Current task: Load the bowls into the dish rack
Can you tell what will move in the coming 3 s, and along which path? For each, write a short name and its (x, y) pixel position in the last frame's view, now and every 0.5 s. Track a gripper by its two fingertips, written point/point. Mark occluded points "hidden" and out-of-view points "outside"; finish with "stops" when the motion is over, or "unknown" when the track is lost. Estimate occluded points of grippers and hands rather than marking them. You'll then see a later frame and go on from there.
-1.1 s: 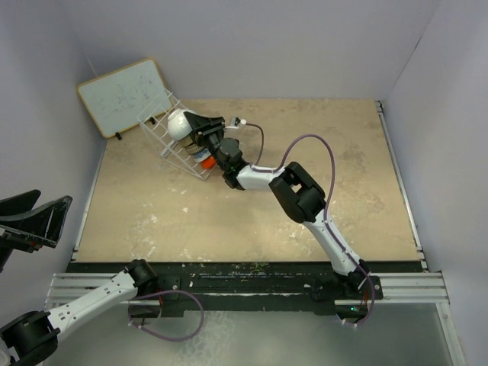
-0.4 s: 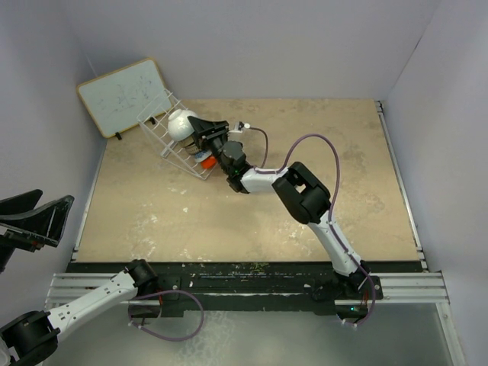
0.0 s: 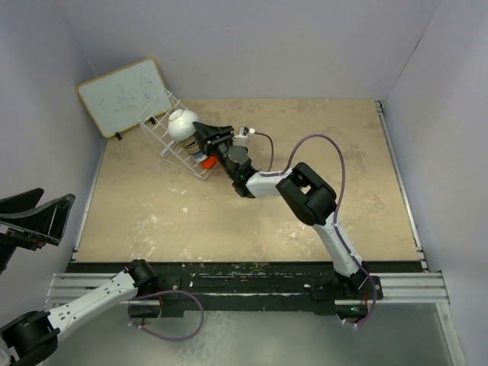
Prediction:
robot's left gripper: (41, 188)/(71, 194) (47, 187)/(77, 193) (51, 186)/(81, 191) (107, 174)/(140, 180) (154, 174)/(185, 181) (157, 169)/(189, 168) (155, 167)/(187, 165)
robot's right gripper: (194, 124)/(194, 131) (200, 130)/(200, 137) (206, 133)/(207, 140) (215, 138)/(232, 144) (253, 155)/(280, 156) (268, 159)/(296, 160) (270, 161)/(299, 162)

